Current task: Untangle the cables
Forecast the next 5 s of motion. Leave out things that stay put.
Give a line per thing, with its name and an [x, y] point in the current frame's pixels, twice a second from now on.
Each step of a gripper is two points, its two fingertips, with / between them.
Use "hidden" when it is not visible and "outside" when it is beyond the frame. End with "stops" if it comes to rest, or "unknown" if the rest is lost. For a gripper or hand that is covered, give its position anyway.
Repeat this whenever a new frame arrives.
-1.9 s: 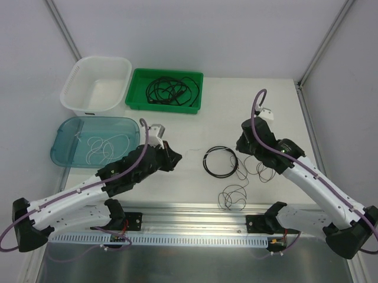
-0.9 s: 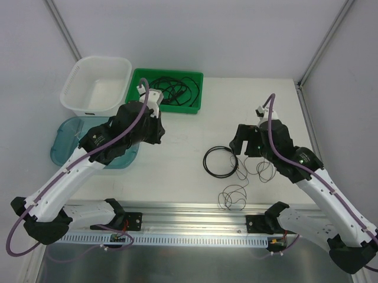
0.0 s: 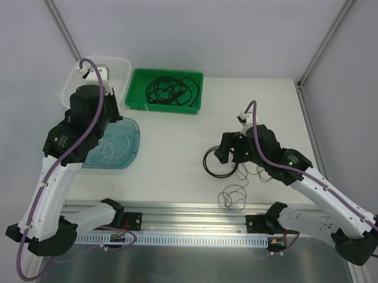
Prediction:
thin white cable: [137, 115] [105, 148] stops
thick black coiled cable: [220, 162] [220, 162] [220, 162] [220, 162] [220, 162] [220, 162] [215, 169] [195, 155] [187, 152] [185, 155] [180, 152]
thin brown cable: [234, 190] [234, 190] [234, 190] [234, 190] [234, 190] [234, 190] [232, 190] [226, 189] [224, 190] stops
robot's left gripper: [115, 103]/[115, 103] [89, 125]/[90, 124] [80, 135]/[105, 130] [117, 143]/[138, 144] [128, 150]/[147, 153] [129, 150]/[148, 153] [129, 150]/[148, 153] [138, 148]/[154, 148] [160, 145]/[174, 142] [179, 151]/[183, 150] [177, 147]/[178, 147]
robot's right gripper: [216, 152]/[234, 149] [218, 153]/[237, 150] [225, 159]/[245, 158] [237, 165]/[249, 167] [218, 165]/[228, 164] [201, 174]/[210, 171] [202, 174]/[202, 174] [183, 159]/[183, 159] [179, 159]/[179, 159] [177, 164]/[177, 164] [188, 165]/[195, 159]

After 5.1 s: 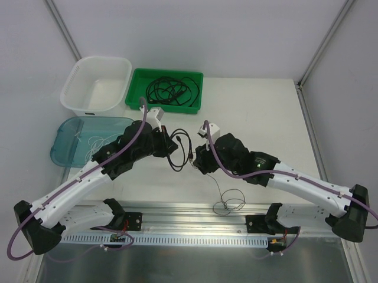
thick black coiled cable: [179, 150] [178, 147] [174, 146] [163, 137] [158, 108] [162, 78] [164, 88] [168, 87] [171, 85] stops
thin brown cable: [221, 190] [216, 188] [214, 187] [218, 186] [225, 189] stops
robot's left gripper: [177, 145]/[177, 145] [175, 143]/[176, 143] [172, 144]/[173, 145] [161, 134]/[161, 134] [157, 101]/[157, 101] [159, 71]/[159, 71] [148, 73]/[163, 67] [162, 94]/[181, 93] [200, 157]/[217, 170] [221, 181]/[235, 192] [230, 190]/[238, 196]
robot's right gripper: [194, 162]/[201, 157] [200, 164]/[207, 161] [197, 161]/[197, 161] [211, 159]/[211, 159] [234, 158]/[240, 158] [228, 159]/[247, 158] [227, 160]/[247, 157] [235, 159]/[256, 158] [248, 160]/[269, 163] [252, 162]/[274, 166] [258, 165]/[280, 169]

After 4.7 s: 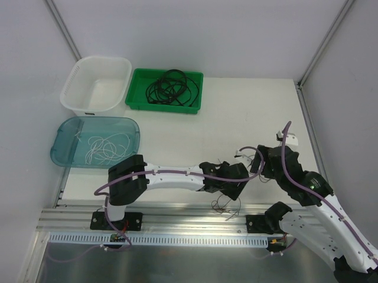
thin brown cable: [224, 190] [224, 190] [220, 190] [198, 178] [178, 164] [178, 164] [178, 163] [181, 163] [184, 163] [188, 163] [192, 162]
thin brown cable: [226, 206] [226, 206] [221, 202] [203, 189] [185, 173] [185, 172] [186, 173] [191, 173] [205, 170] [227, 165] [247, 158]
robot's left gripper: [226, 185]/[237, 193] [231, 192]/[236, 195] [221, 186]/[221, 186] [188, 160]/[188, 160] [185, 152]/[186, 152] [172, 148]/[179, 148] [159, 151]/[176, 151] [159, 152]/[176, 152] [158, 155]/[173, 156] [159, 155]/[160, 155] [152, 156]/[152, 156]
robot's right gripper: [253, 162]/[275, 166] [258, 165]/[280, 169] [256, 164]/[279, 168] [237, 166]/[257, 167] [211, 179]/[227, 175] [192, 175]/[202, 173] [195, 178]/[200, 177] [206, 176]/[206, 176] [210, 173]/[210, 173] [231, 164]/[231, 164] [282, 142]/[282, 142]

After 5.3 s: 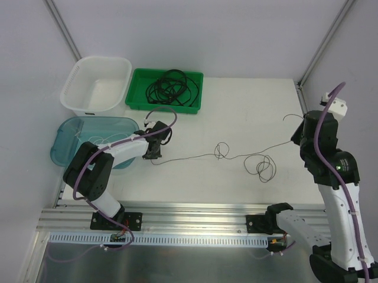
thin brown cable: [192, 156] [186, 156] [186, 157] [183, 151] [180, 145] [179, 144] [175, 141] [148, 131] [144, 105] [145, 87] [112, 63]
thin brown cable: [260, 147] [275, 127] [246, 163] [241, 167] [238, 170] [238, 170] [238, 168] [241, 168] [243, 169] [243, 172] [243, 173]
robot's left gripper: [150, 157]/[151, 157] [148, 158]/[149, 158] [152, 155]/[153, 155] [158, 133]/[158, 133] [155, 130]/[156, 130] [154, 129]/[154, 129] [148, 126]/[149, 126] [122, 99]/[123, 99] [128, 81]/[129, 81] [125, 41]/[125, 41] [75, 23]/[75, 23]
robot's right gripper: [304, 129]/[304, 129] [341, 93]/[341, 93] [271, 138]/[273, 139] [239, 158]/[251, 158] [224, 167]/[232, 166] [223, 171]/[229, 170] [227, 169]/[231, 169] [230, 169]/[231, 169] [230, 168]/[233, 168] [224, 162]/[243, 159] [224, 166]/[244, 163]

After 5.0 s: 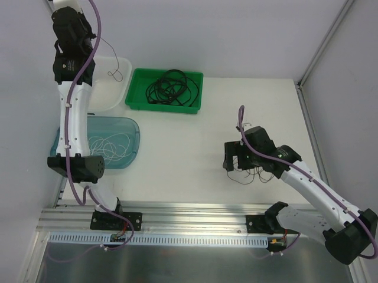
thin brown cable: [112, 60] [103, 103] stops
thin brown cable: [243, 173] [243, 173] [243, 173] [243, 173] [243, 173] [240, 174] [222, 169] [201, 170] [195, 167] [190, 159] [177, 121]
robot's left gripper: [77, 22]/[78, 22] [83, 67]/[98, 63] [125, 89]/[146, 86] [153, 145]/[171, 147] [153, 159]/[170, 159] [154, 160]/[171, 160] [162, 161]/[179, 157] [177, 159]/[192, 155] [192, 163]/[193, 163] [191, 152]/[191, 152] [171, 99]/[172, 99]
robot's right gripper: [224, 166]/[244, 162] [225, 171]/[245, 168] [233, 167]/[254, 166] [240, 174]/[258, 176] [234, 182]/[246, 180] [231, 183]/[235, 182] [211, 169]/[211, 169] [194, 170]/[194, 170] [189, 169]/[189, 169] [190, 170]/[204, 160] [212, 173]/[232, 163]

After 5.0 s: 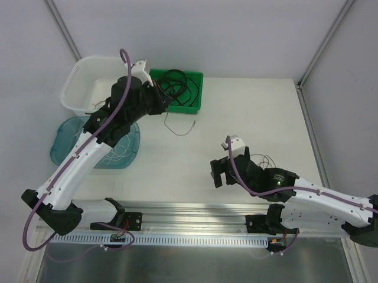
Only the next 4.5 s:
thin brown cable: [177, 121] [124, 64] [110, 92] [106, 100] stops
thin brown cable: [261, 168] [261, 168] [261, 168] [261, 168] [261, 168] [260, 168] [245, 163] [219, 153] [200, 160] [204, 161]
robot's left gripper: [171, 99]/[172, 99] [120, 50]/[120, 50] [85, 59]/[96, 54] [99, 90]/[119, 81] [141, 131]/[158, 129] [145, 153]/[161, 151] [146, 153]/[162, 151] [152, 154]/[168, 153] [165, 157]/[181, 160] [185, 155]/[200, 169]
robot's right gripper: [212, 173]/[232, 163] [215, 172]/[235, 163] [217, 170]/[237, 162] [235, 158]/[257, 157] [256, 158]/[271, 165] [259, 162]/[265, 166] [259, 165]/[259, 165] [223, 141]/[223, 141] [207, 145]/[207, 145] [202, 149]/[202, 149]

